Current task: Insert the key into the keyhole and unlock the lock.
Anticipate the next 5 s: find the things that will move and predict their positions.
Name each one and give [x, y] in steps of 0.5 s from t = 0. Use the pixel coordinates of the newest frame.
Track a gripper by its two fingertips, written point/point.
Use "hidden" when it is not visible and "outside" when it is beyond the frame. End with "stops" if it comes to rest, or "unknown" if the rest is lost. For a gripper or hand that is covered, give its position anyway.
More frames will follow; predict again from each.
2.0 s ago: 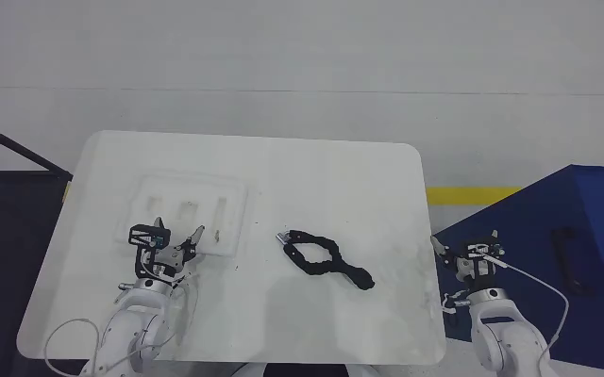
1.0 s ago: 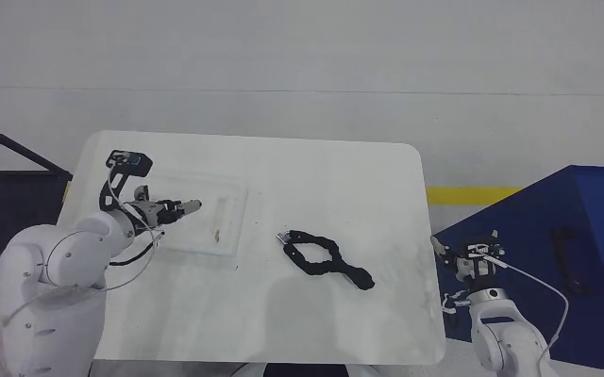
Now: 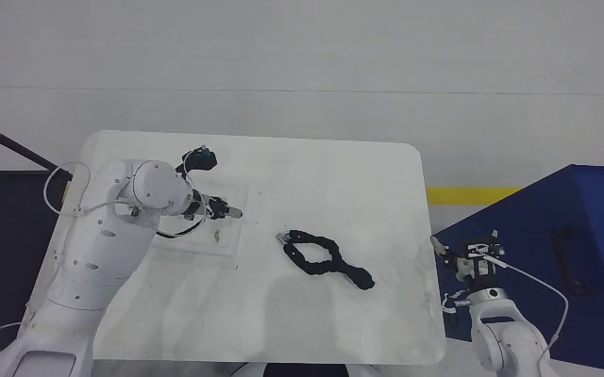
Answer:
small silver key: [217, 236] [217, 236] hidden hidden hidden hidden hidden hidden [199, 203] [186, 205] [181, 226]
robot's left gripper: [193, 209]/[243, 214] [182, 222]/[233, 235] [199, 237]/[236, 245] [200, 233]/[234, 239] [200, 235]/[227, 238] [205, 232]/[225, 235] [211, 232]/[223, 235] [213, 225]/[213, 225] [214, 186]/[214, 186] [170, 234]/[170, 234] [172, 235]/[172, 235]

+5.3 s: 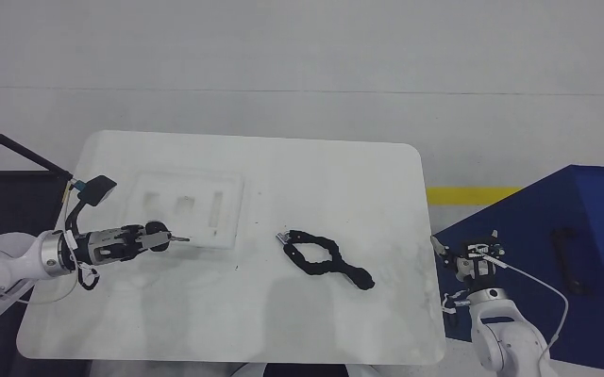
small silver key: [177, 238] [175, 222] [169, 212] stops
robot's left gripper: [172, 235]/[172, 235] [165, 214]/[165, 214] [161, 209]/[161, 210] stops
robot's right gripper: [428, 239]/[489, 231] [428, 239]/[489, 231] [419, 240]/[476, 226] [379, 255]/[425, 223] [297, 276]/[337, 234] [293, 270]/[333, 234] [273, 292]/[313, 243] [270, 283]/[311, 240] [281, 266]/[322, 227] [281, 271]/[318, 232] [284, 269]/[321, 232]

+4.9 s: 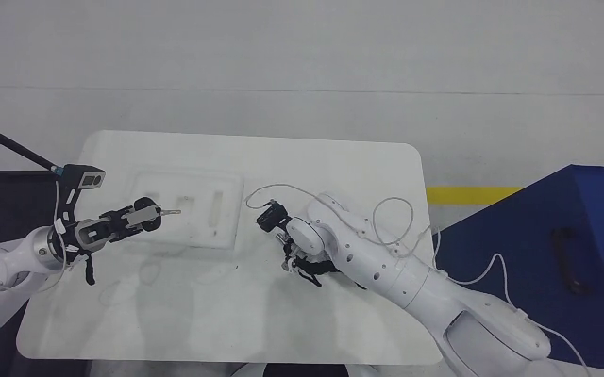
black chain lock: [324, 259] [324, 259] [324, 259] [323, 260] [322, 261] [324, 262] [323, 263] [322, 260] [314, 255] [295, 249] [279, 249]
robot's right gripper: [283, 270]/[320, 232] [290, 263]/[317, 238] [287, 260]/[314, 236] [300, 251]/[302, 248] [300, 247]/[301, 247] [295, 255]/[304, 246] [291, 260]/[304, 246] [299, 251]/[300, 250] [290, 240]/[291, 239] [288, 231]/[288, 230] [277, 241]/[277, 240]

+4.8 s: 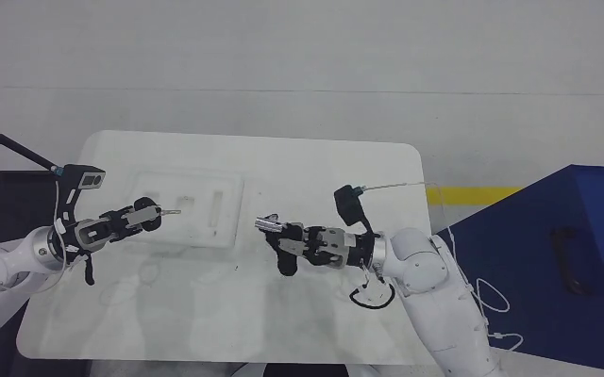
small silver key: [169, 212] [169, 212] [177, 218] [186, 226] [189, 226] [195, 232] [204, 240] [208, 241] [209, 241] [208, 244] [205, 246]
black chain lock: [281, 242] [276, 260] [269, 267] [257, 267] [264, 260] [256, 266] [260, 264] [260, 266] [252, 269] [257, 269] [256, 272]
robot's left gripper: [161, 209]/[161, 210] [161, 209]/[161, 210] [161, 209]/[161, 210] [181, 224]/[181, 225] [182, 224]/[181, 225] [191, 232]/[191, 232] [198, 237]/[198, 237] [203, 238]/[203, 238] stops
robot's right gripper: [277, 242]/[277, 241] [265, 262]/[264, 261] [255, 266]/[254, 265] [246, 259]/[246, 258] [247, 256]/[247, 255] [246, 258]/[246, 257] [242, 261]/[242, 260] stops

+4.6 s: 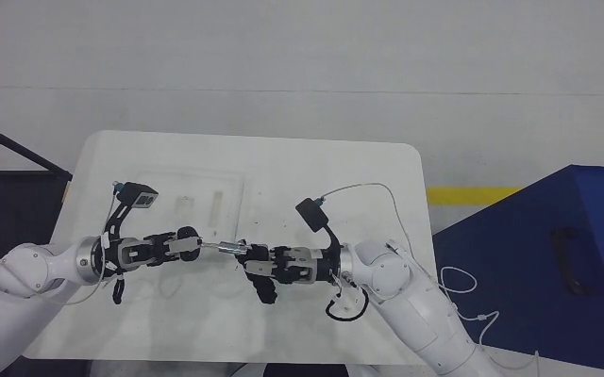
small silver key: [208, 244] [205, 247] [202, 250] [200, 253] [200, 256] [201, 258] [203, 260] [206, 262] [208, 263] [210, 264] [214, 266]
black chain lock: [258, 269] [256, 272] [255, 276] [254, 278] [255, 279] [254, 279] [253, 280] [253, 280] [254, 278] stops
robot's left gripper: [203, 242]/[203, 242] [200, 240]/[200, 240] [190, 254]/[190, 254] [197, 258]/[196, 258] [195, 257]/[195, 257] [194, 255]/[194, 255] [196, 256]/[196, 256] [202, 263]/[202, 264] [206, 267]/[205, 267] [206, 266]/[205, 267] [211, 265]/[211, 265]
robot's right gripper: [243, 266]/[243, 265] [242, 265]/[242, 264] [240, 279]/[240, 278] [239, 276]/[239, 275] [239, 279]/[238, 278] [239, 278]/[239, 278] [238, 279]/[237, 278] [236, 285]/[236, 284] [237, 284]/[237, 283] [240, 274]/[240, 273] [240, 276]/[240, 275]

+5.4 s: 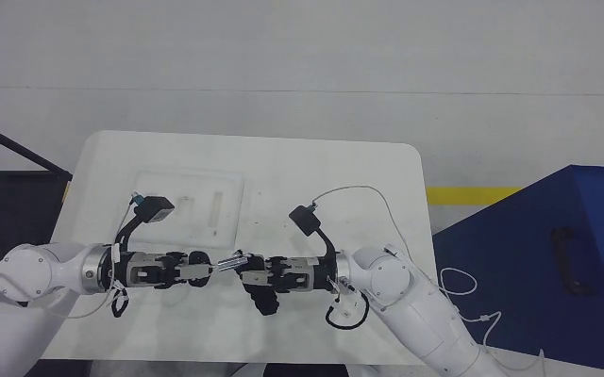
small silver key: [218, 268] [222, 267] [226, 267] [231, 265] [238, 260] [243, 251] [243, 256] [246, 254] [250, 253] [256, 253] [261, 253]
black chain lock: [256, 279] [256, 278] [257, 277] [258, 276] [260, 274] [264, 270] [267, 269] [269, 263] [271, 261] [273, 266] [275, 270]
robot's left gripper: [214, 270]/[214, 270] [222, 271]/[222, 271] [223, 266]/[223, 267] [229, 267]/[229, 268] [239, 265]/[239, 265] [240, 246]/[241, 247] [240, 254]/[240, 255] [225, 242]/[236, 269] [104, 181]/[119, 254] [96, 177]/[107, 248] [96, 177]/[107, 248]
robot's right gripper: [240, 277]/[240, 276] [240, 273]/[240, 272] [239, 273]/[239, 273] [245, 269]/[245, 269] [247, 271]/[246, 270] [249, 267]/[249, 267] [250, 265]/[250, 265] [253, 263]/[253, 262] [271, 252]/[271, 252] [269, 260]/[270, 260] [285, 226]/[318, 225]

